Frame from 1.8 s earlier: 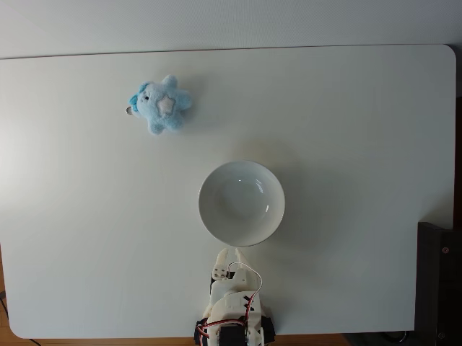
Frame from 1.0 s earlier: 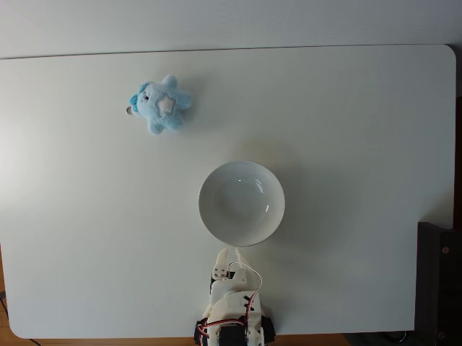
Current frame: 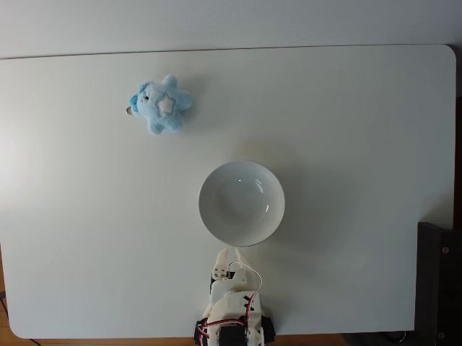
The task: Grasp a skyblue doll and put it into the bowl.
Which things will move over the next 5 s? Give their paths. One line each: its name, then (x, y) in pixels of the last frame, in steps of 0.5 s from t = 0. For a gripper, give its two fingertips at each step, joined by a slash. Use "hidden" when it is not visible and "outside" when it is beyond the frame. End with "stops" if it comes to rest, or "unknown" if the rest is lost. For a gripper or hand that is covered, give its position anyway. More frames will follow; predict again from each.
gripper: (233, 230)/(233, 233) (232, 230)/(233, 233) (232, 229)/(233, 232) (232, 232)/(232, 233) (231, 245)/(232, 246) (231, 249)/(233, 249) (231, 258)/(233, 246) (230, 263)/(232, 244) (225, 169)/(228, 188) (191, 95)/(204, 136) (162, 73)/(182, 118)

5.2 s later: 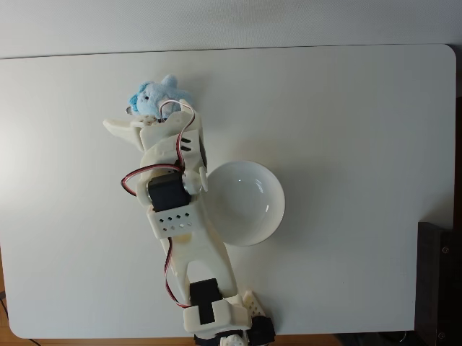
sky-blue plush doll: (161, 105) (161, 105) (161, 105) (163, 104) (157, 109) (155, 109) (166, 97) (174, 90) (172, 75) (191, 81) (225, 103)
gripper: (154, 74)/(176, 119) (155, 82)/(179, 131) (162, 77)/(184, 123) (171, 83)/(189, 128) (171, 81)/(189, 123) (168, 75)/(183, 111) (167, 71)/(176, 93) (165, 67)/(167, 74) (152, 45)/(155, 53) (185, 49)/(188, 59) (215, 68)/(216, 78)

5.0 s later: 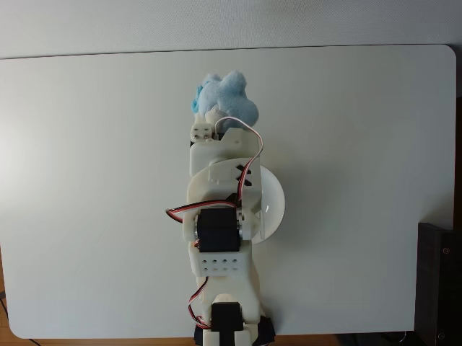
sky-blue plush doll: (225, 103) (235, 115) (234, 126) (237, 166) (249, 187) (256, 192) (256, 192) (256, 192) (256, 192) (256, 192) (250, 200)
gripper: (215, 68)/(216, 78) (226, 74)/(227, 83) (227, 89)/(227, 99) (230, 131)/(230, 138) (254, 155)/(253, 162) (257, 160)/(256, 167) (257, 160)/(256, 167) (257, 160)/(256, 167) (257, 160)/(256, 167) (257, 160)/(256, 167) (261, 170)/(252, 211)

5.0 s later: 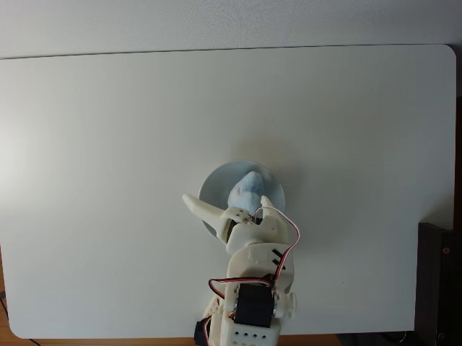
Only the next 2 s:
gripper: (261, 170)/(252, 211) (262, 173)/(252, 214) (255, 163)/(254, 171) (243, 155)/(243, 155) (227, 209)/(227, 209)

